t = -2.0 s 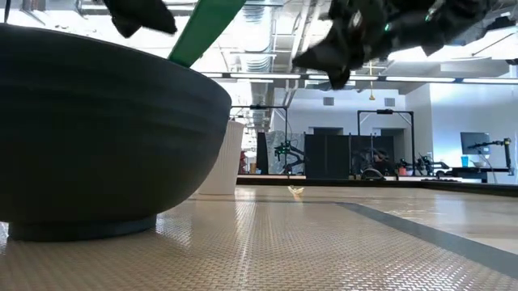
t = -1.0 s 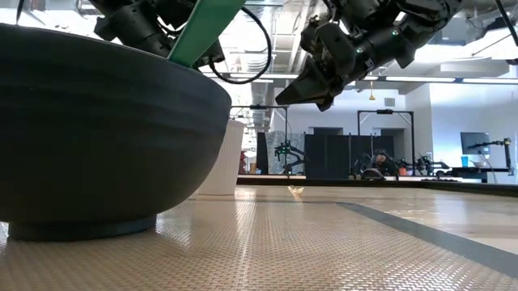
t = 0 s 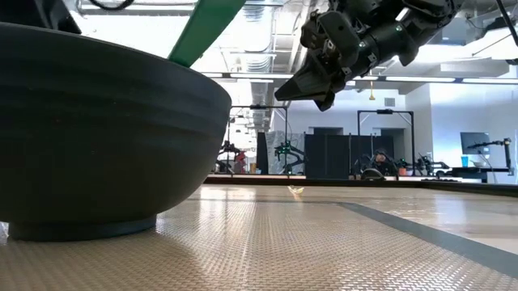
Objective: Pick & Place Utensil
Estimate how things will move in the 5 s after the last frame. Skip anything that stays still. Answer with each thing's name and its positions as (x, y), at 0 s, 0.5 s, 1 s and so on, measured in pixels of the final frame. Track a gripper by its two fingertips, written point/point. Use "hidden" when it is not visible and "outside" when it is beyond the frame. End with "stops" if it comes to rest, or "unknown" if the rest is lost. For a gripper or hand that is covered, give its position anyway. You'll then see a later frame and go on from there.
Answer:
yellow plastic utensil: (296, 191) (296, 191) (296, 191) (292, 190) (290, 188) (285, 89) (306, 38) (301, 18) (278, 19) (278, 19) (278, 26)
robot's left gripper: (57, 64)/(55, 63) (56, 108)/(49, 105) (91, 38)/(86, 27) (120, 21)/(118, 13) (118, 25)/(116, 16) (119, 22)/(117, 13) (144, 2)/outside outside outside outside outside
robot's right gripper: (274, 97)/(274, 97) (274, 100)/(274, 100) (282, 132)/(287, 135) (279, 193)/(285, 195) (274, 195)/(274, 195) (248, 93)/(248, 93) outside outside outside stops

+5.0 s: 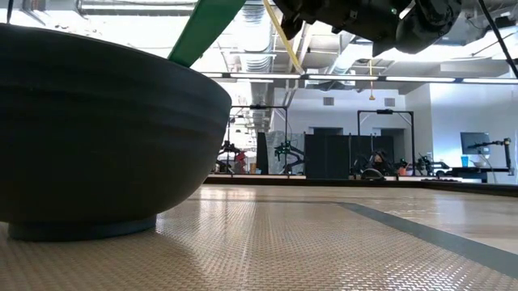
yellow plastic utensil: (278, 26) (254, 44) (180, 41) (73, 24) (18, 17) (42, 29) (66, 40) (100, 53) stops
robot's left gripper: outside outside outside outside outside outside (86, 5)/outside outside outside (145, 4)/(144, 4) (109, 9)/(109, 8)
robot's right gripper: outside outside outside outside/(243, 5) outside/(243, 10) (246, 4)/(243, 13) (245, 15)/(243, 24) outside/(249, 7) outside/(324, 2) outside (383, 36)/(383, 36)

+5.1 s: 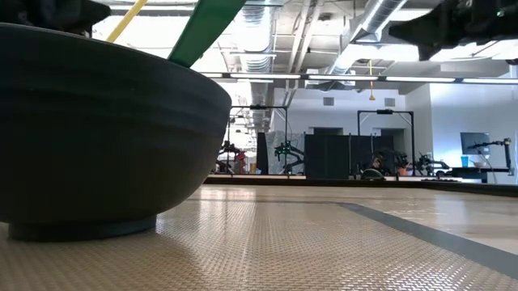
robot's left gripper: (110, 12)/(109, 12) (122, 48)/(121, 47) (129, 52)/(129, 51) stops
robot's right gripper: (386, 33)/(386, 33) (408, 23)/(408, 23) (404, 48)/(404, 48) (403, 73)/(403, 73) (403, 77)/(402, 77) stops

